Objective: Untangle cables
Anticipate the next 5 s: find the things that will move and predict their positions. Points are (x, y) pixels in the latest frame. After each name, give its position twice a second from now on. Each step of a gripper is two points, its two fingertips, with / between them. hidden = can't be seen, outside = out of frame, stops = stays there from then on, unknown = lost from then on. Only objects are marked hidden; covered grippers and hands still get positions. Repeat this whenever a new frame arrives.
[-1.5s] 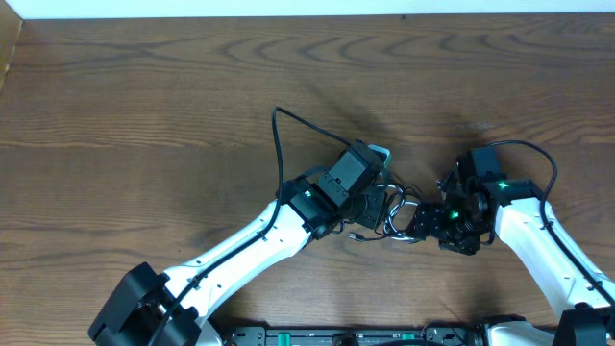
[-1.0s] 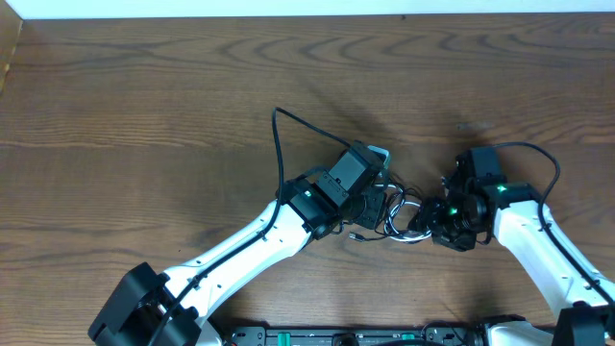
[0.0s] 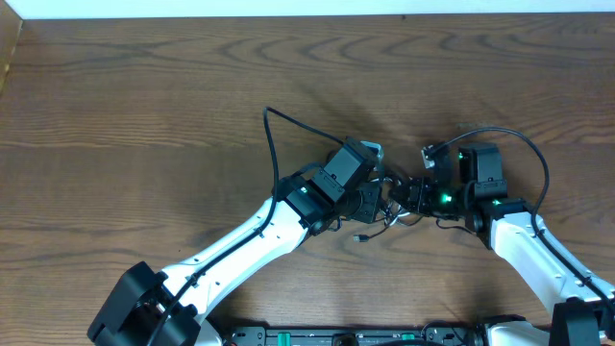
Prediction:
white cable: (389, 207) (387, 208) (385, 208) (384, 209) (375, 204) (376, 200) (380, 200) (370, 194) (352, 190) (345, 189) (341, 189)
thin black cable: (387, 211) (387, 214) (386, 216) (386, 216) (385, 212) (385, 208) (384, 205) (367, 192) (349, 185) (340, 186) (333, 187)
thicker black cable: (394, 204) (392, 206) (391, 207) (390, 208) (389, 206) (390, 203) (388, 201) (385, 200) (373, 195) (364, 182) (356, 167)
robot's left gripper: (370, 196)/(378, 199) (368, 200)/(376, 201) (359, 205)/(382, 200) (358, 211)/(379, 198) (358, 188)/(376, 172) (355, 185)/(372, 170) (368, 166)/(369, 165) (310, 149)/(311, 148) (257, 135)/(259, 134) (219, 126)/(222, 122) (258, 148)/(267, 142)
robot's right gripper: (390, 193)/(390, 193) (389, 200)/(389, 200) (394, 203)/(394, 203) (394, 205)/(394, 205) (394, 206)/(394, 206) (395, 207)/(395, 207) (395, 209)/(395, 209) (433, 229)/(433, 229) (443, 229)/(443, 229) (439, 226)/(439, 226) (389, 183)/(389, 183)

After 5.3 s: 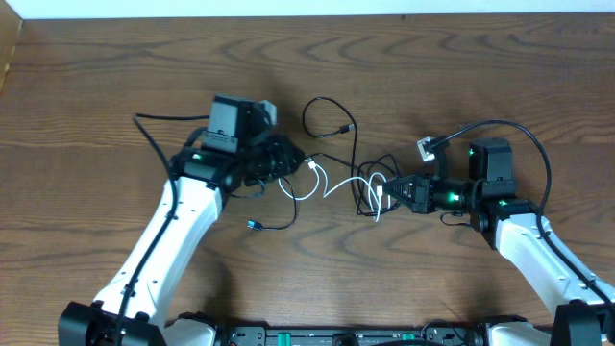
white cable: (338, 188) (341, 182) (341, 174) (339, 173) (340, 176) (344, 176) (344, 176) (325, 164) (303, 142) (317, 145) (347, 163)
thin black cable: (329, 188) (331, 184) (332, 173) (332, 173) (333, 177) (333, 181) (334, 182) (341, 190) (335, 191) stops
robot's left gripper: (294, 159)/(304, 156) (328, 177)/(338, 176) (347, 176)/(357, 176) (342, 157)/(364, 158) (327, 168)/(351, 167) (312, 195)/(337, 186) (320, 179)/(327, 179) (295, 160)/(297, 159) (258, 70)/(259, 70) (352, 118)/(353, 117) (376, 131)/(377, 131)
robot's right gripper: (384, 187)/(384, 187) (378, 178)/(378, 178) (379, 156)/(379, 156) (374, 164)/(374, 164) (376, 165)/(376, 165) (379, 166)/(379, 166) (381, 167)/(381, 167) (399, 194)/(399, 194) (407, 194)/(433, 204) (365, 178)/(384, 169) (345, 174)/(358, 161)

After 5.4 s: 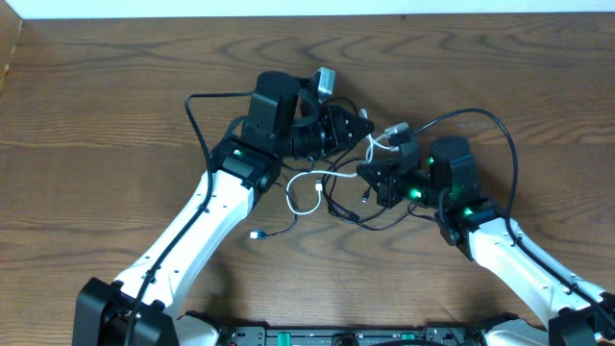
white cable: (342, 171) (357, 176) (361, 168) (365, 161) (365, 163) (363, 167) (365, 170) (392, 161) (507, 118) (567, 176) (555, 192)
robot's left gripper: (371, 127)/(373, 126) (307, 157)/(316, 154) (283, 178)/(293, 175) (281, 190)/(296, 185) (286, 196)/(300, 189) (269, 193)/(284, 184) (284, 198)/(302, 185) (260, 203)/(261, 202) (243, 201)/(245, 200) (249, 201)/(250, 201) (267, 190)/(269, 189)
robot's right gripper: (358, 169)/(358, 169) (389, 183)/(389, 183) (384, 152)/(384, 152) (386, 148)/(386, 148) (386, 149)/(386, 149) (388, 157)/(388, 157) (388, 157)/(388, 157) (402, 139)/(402, 139) (570, 105)/(570, 105) (595, 157)/(595, 157) (524, 133)/(544, 142)

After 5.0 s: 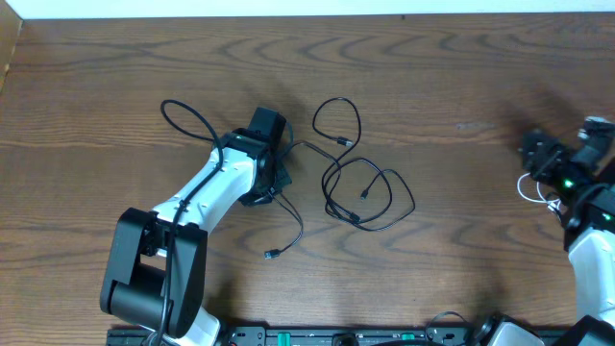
thin black cable: (334, 194) (336, 178) (341, 181) (348, 183) (350, 173) (445, 161) (520, 162) (549, 174) (550, 176) (553, 185) (557, 181)
robot's left gripper: (267, 190)/(269, 189) (270, 159)/(272, 159) (287, 155)/(288, 155) (303, 160)/(305, 161) (286, 164)/(309, 165) (291, 170)/(312, 169) (292, 171)/(311, 169) (292, 171)/(310, 170) (292, 175)/(314, 172) (294, 183)/(316, 179) (322, 201)/(342, 199)
robot's right gripper: (524, 133)/(544, 142) (432, 143)/(453, 140) (365, 173)/(389, 156) (357, 162)/(360, 159) (364, 118)/(364, 118) (510, 52)/(510, 52) (600, 115)/(600, 115) outside (535, 131)/(557, 146) (483, 139)/(509, 152) (426, 145)/(453, 150)

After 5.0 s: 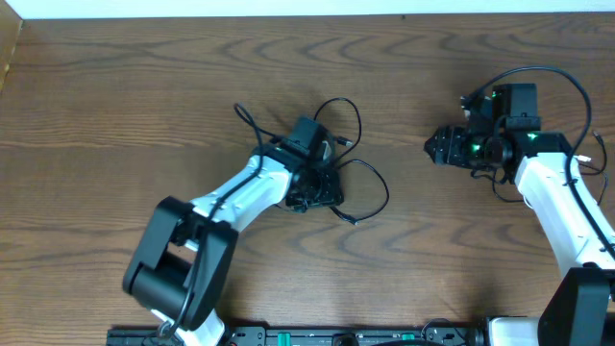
thicker black cable: (349, 165) (360, 171) (356, 185) (355, 192) (357, 188) (366, 174) (514, 104) (553, 192) (548, 196) (551, 190) (551, 188)
robot's left gripper: (322, 201)/(342, 199) (333, 203)/(335, 202) (338, 176)/(339, 176) (336, 179)/(338, 179) (346, 185)/(348, 185) (329, 183)/(360, 186) (318, 185)/(350, 187) (317, 187)/(349, 189) (296, 177)/(331, 177) (227, 181)/(264, 169) (181, 235)/(223, 213)
robot's right gripper: (426, 145)/(453, 150) (420, 147)/(447, 151) (398, 148)/(426, 149) (357, 183)/(379, 162) (342, 174)/(350, 161) (365, 148)/(365, 148) (568, 70)/(568, 70) (598, 113)/outside (515, 113)/(544, 125) (407, 140)/(444, 143) (410, 197)/(453, 195)

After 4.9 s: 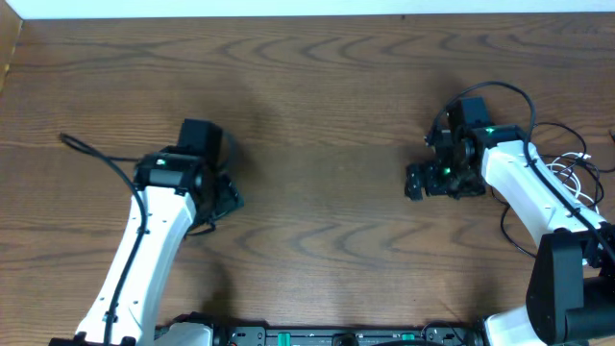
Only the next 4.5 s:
robot's left gripper: (185, 225)/(226, 204) (182, 256)/(226, 235) (167, 235)/(214, 214) (162, 250)/(210, 230) stops
robot's right gripper: (407, 192)/(450, 190) (420, 191)/(466, 186) (441, 202)/(494, 193) (444, 209)/(498, 200) (444, 212)/(497, 204) (448, 206)/(503, 197) (452, 187)/(510, 177) (472, 180)/(532, 180) (460, 192)/(514, 191) (457, 193)/(511, 191)

